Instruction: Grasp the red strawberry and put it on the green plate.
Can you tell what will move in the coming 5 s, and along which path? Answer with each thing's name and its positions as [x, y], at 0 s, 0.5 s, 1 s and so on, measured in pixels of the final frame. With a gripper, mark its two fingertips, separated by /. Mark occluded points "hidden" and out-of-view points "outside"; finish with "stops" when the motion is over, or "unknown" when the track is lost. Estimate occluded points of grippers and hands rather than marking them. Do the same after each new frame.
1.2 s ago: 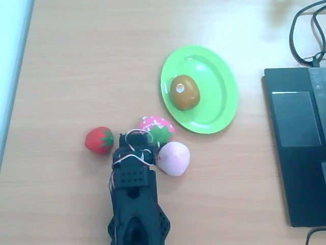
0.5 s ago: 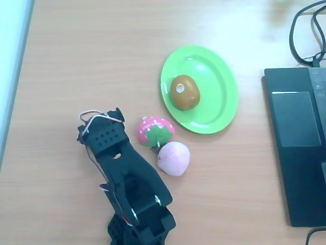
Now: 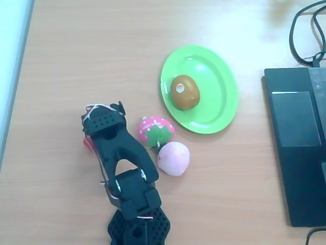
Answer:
red strawberry: [98, 140] [98, 140] [100, 140] hidden hidden hidden hidden [199, 61] [200, 62] [201, 60] [201, 59]
gripper: [113, 145]/[95, 130] [114, 146]/[99, 133] [114, 146]/[109, 142] [135, 75]/[133, 69] [191, 64]/[194, 58] [211, 85]/[215, 80] [215, 86]/[225, 70] [211, 87]/[225, 66] [178, 36]/[178, 33] [138, 87]/[138, 87] [140, 129]/[140, 129]

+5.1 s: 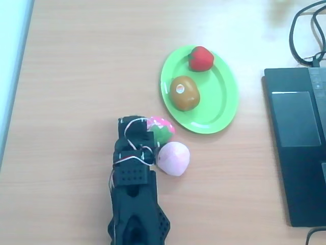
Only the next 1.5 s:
gripper: [138, 134]/[138, 134] [137, 157]/[137, 157] stops

